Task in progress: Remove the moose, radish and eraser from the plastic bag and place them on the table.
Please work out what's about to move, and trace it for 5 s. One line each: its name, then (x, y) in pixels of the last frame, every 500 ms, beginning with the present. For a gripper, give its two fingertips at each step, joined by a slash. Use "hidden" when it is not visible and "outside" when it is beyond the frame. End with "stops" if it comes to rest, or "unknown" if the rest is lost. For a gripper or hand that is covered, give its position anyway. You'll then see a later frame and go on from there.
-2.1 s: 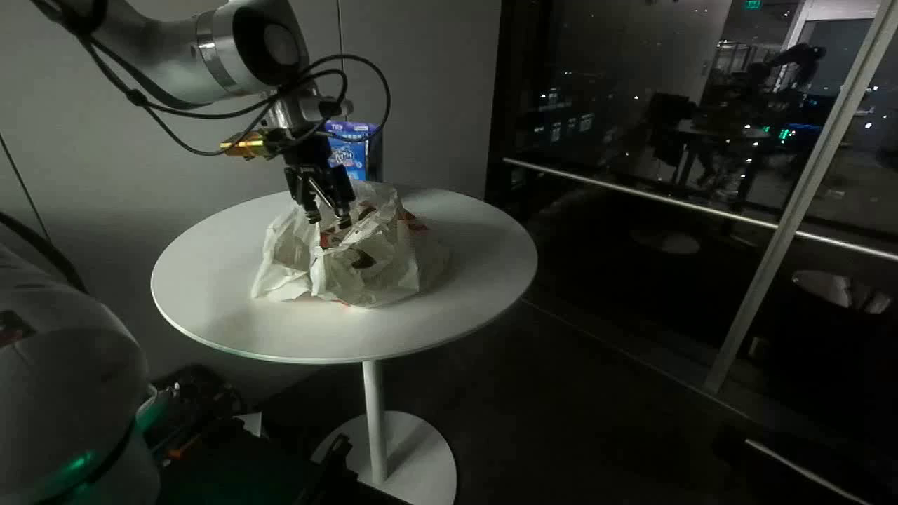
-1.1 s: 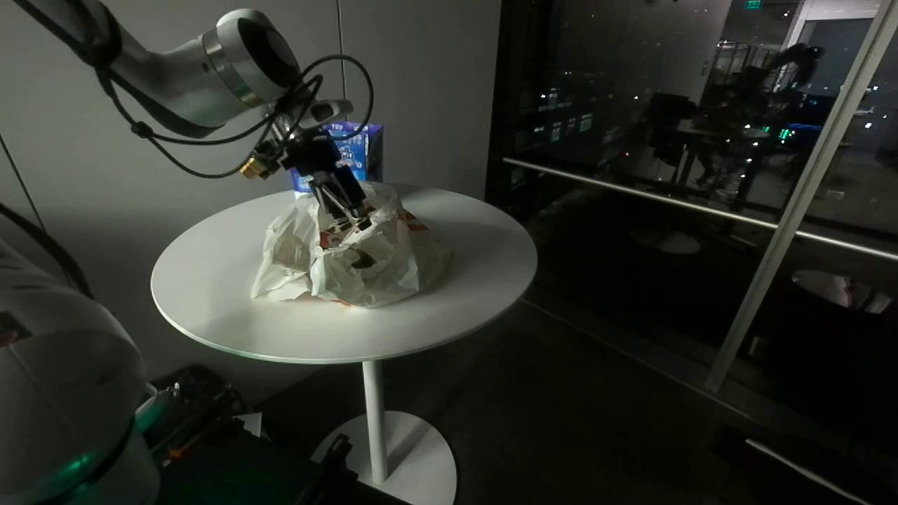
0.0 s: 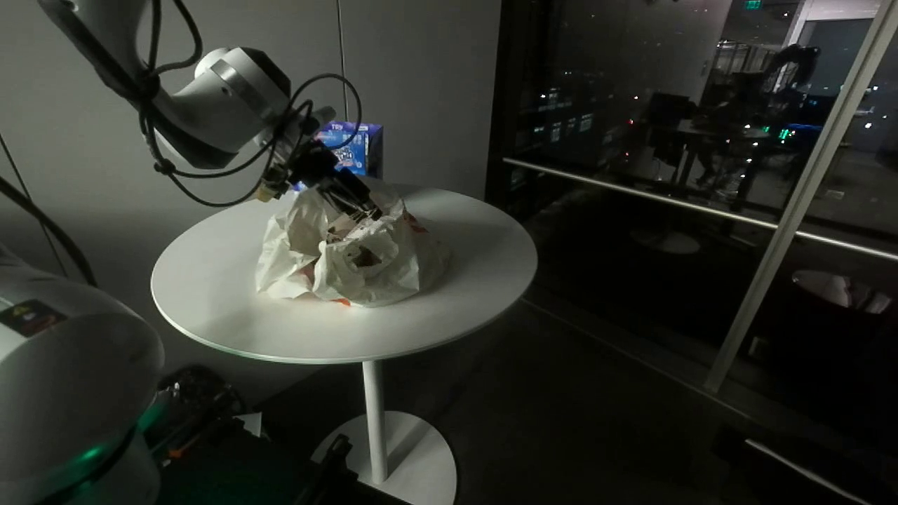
white plastic bag: (354, 252) (354, 253) (355, 254) (356, 253) (356, 251) (353, 250) (348, 242) (338, 236) stops
brown plush moose: hidden hidden hidden hidden hidden hidden (318, 221) (306, 198) (302, 182) (303, 176) (291, 154)
gripper: (379, 216)/(363, 220) (362, 216)/(338, 218) (368, 264)/(340, 261) (373, 270)/(353, 268) (368, 268)/(364, 268) (365, 260)/(362, 261) (332, 232)/(331, 232) (320, 216)/(319, 216) (298, 188)/(298, 188) (304, 190)/(303, 190) (282, 161)/(280, 161)

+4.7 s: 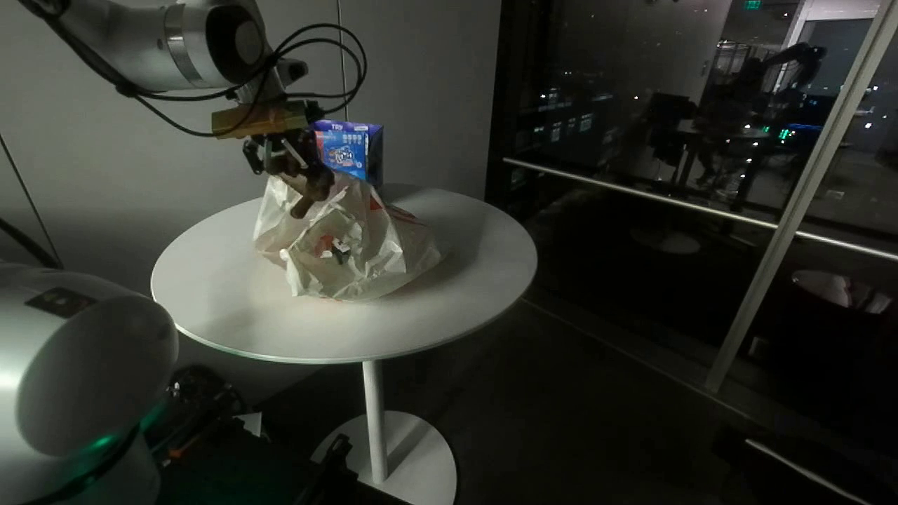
brown plush moose: (303, 174) (281, 136) (265, 125) (252, 122) (260, 159) (244, 181) (247, 199) (250, 216) stops
gripper: (297, 180)/(296, 180) (275, 151)/(273, 152) (271, 138)/(268, 139) (255, 141)/(253, 142) (262, 172)/(260, 173) (239, 185)/(236, 185) (239, 220)/(236, 221) (265, 214)/(246, 220) (296, 176)/(263, 192) (325, 160)/(291, 176) (340, 175)/(306, 189)

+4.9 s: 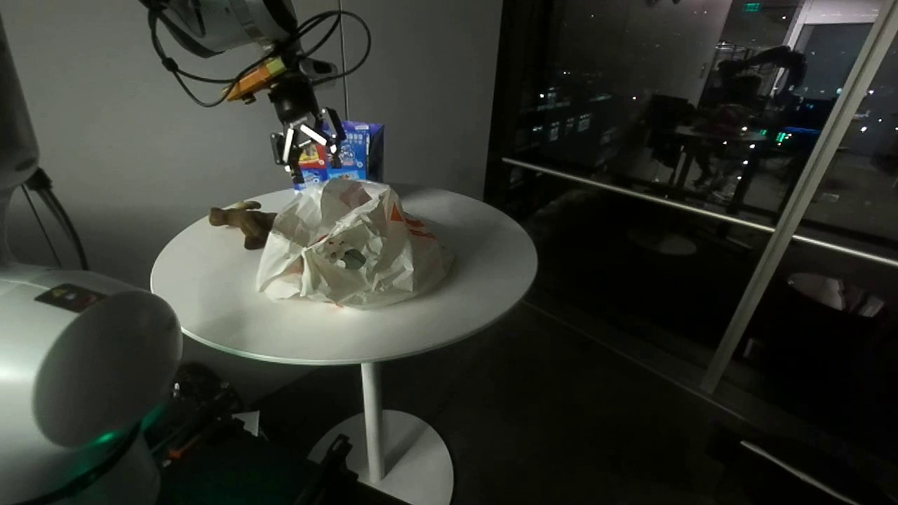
red plush radish with green leaves: (347, 258) (347, 258) (347, 258) (347, 258) (347, 258) (347, 258) (341, 260) (337, 262) (337, 262) (335, 255) (333, 244)
gripper: (338, 167)/(303, 183) (346, 211)/(315, 222) (345, 228)/(319, 243) (343, 208)/(322, 229) (357, 233)/(330, 244) (368, 250)/(335, 255) (370, 260)/(341, 268) (351, 272)/(325, 274) (336, 275)/(328, 275) (334, 275)/(331, 275) (345, 256)/(342, 256)

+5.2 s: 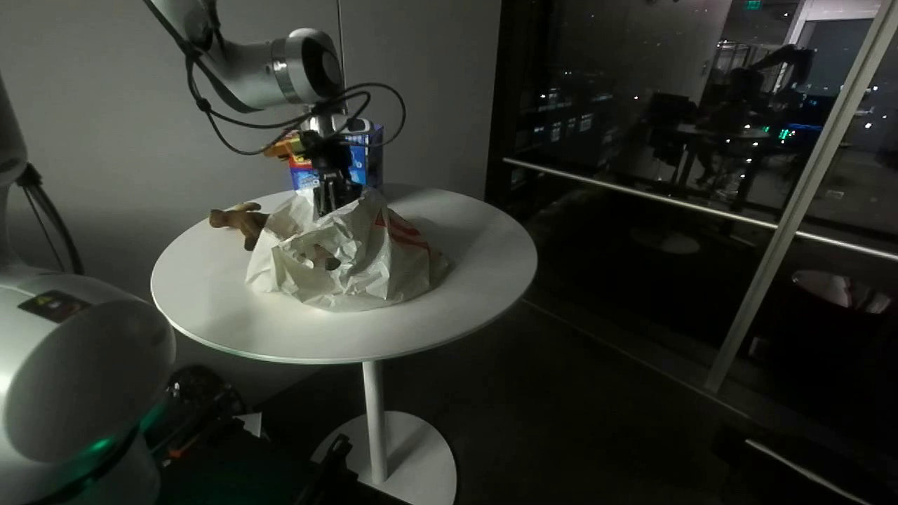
red plush radish with green leaves: (330, 234) (306, 202) (303, 173) (266, 165) (257, 163) (246, 181) (248, 208) (239, 226) (234, 234) stops
gripper: (348, 234)/(345, 234) (321, 195)/(317, 195) (313, 164)/(309, 164) (271, 156)/(267, 158) (263, 148)/(261, 150) (258, 169)/(255, 170) (257, 175)/(245, 180) (299, 165)/(272, 179) (342, 170)/(316, 186) (366, 200)/(346, 212) (330, 204)/(322, 206)

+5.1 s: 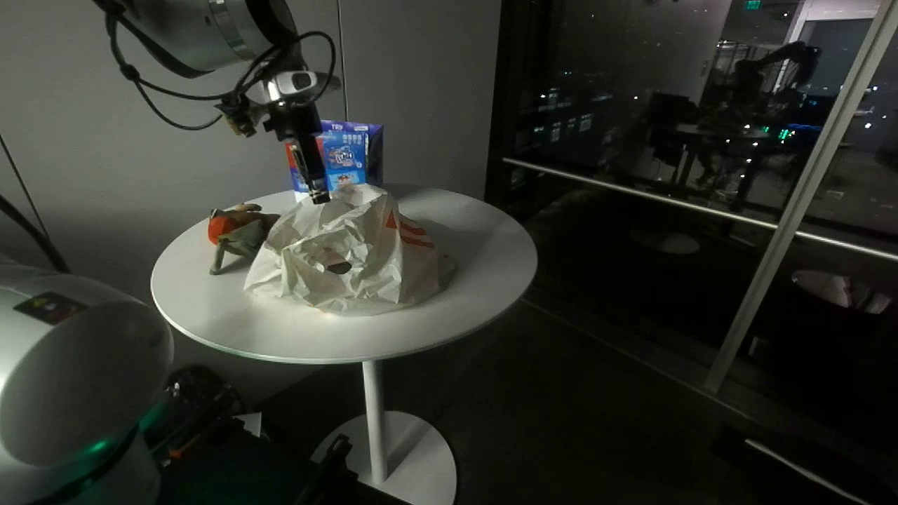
black board eraser: hidden hidden hidden hidden hidden hidden hidden hidden hidden (315, 214) (290, 192)
gripper: (327, 202)/(322, 203) (327, 216)/(322, 225) (342, 215)/(333, 228) (358, 224)/(338, 233) (355, 239)/(329, 241) (353, 262)/(329, 263) (354, 276)/(331, 273) (349, 279)/(335, 276) (350, 258)/(337, 255) (312, 221)/(293, 216) (298, 198)/(269, 194)

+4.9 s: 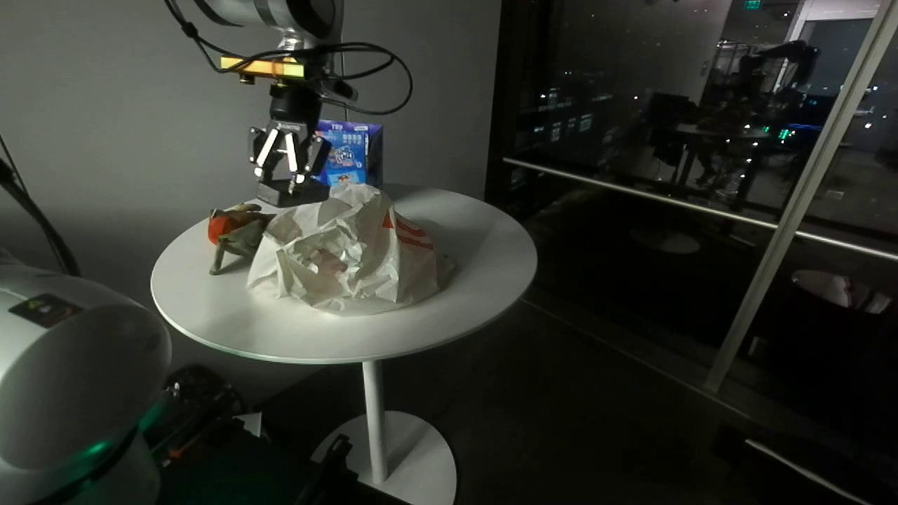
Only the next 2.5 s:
gripper: (295, 199)/(268, 195) (292, 200)/(264, 201) (278, 180)/(254, 188) (295, 189)/(274, 200) (294, 180)/(263, 197) (282, 162)/(250, 180)

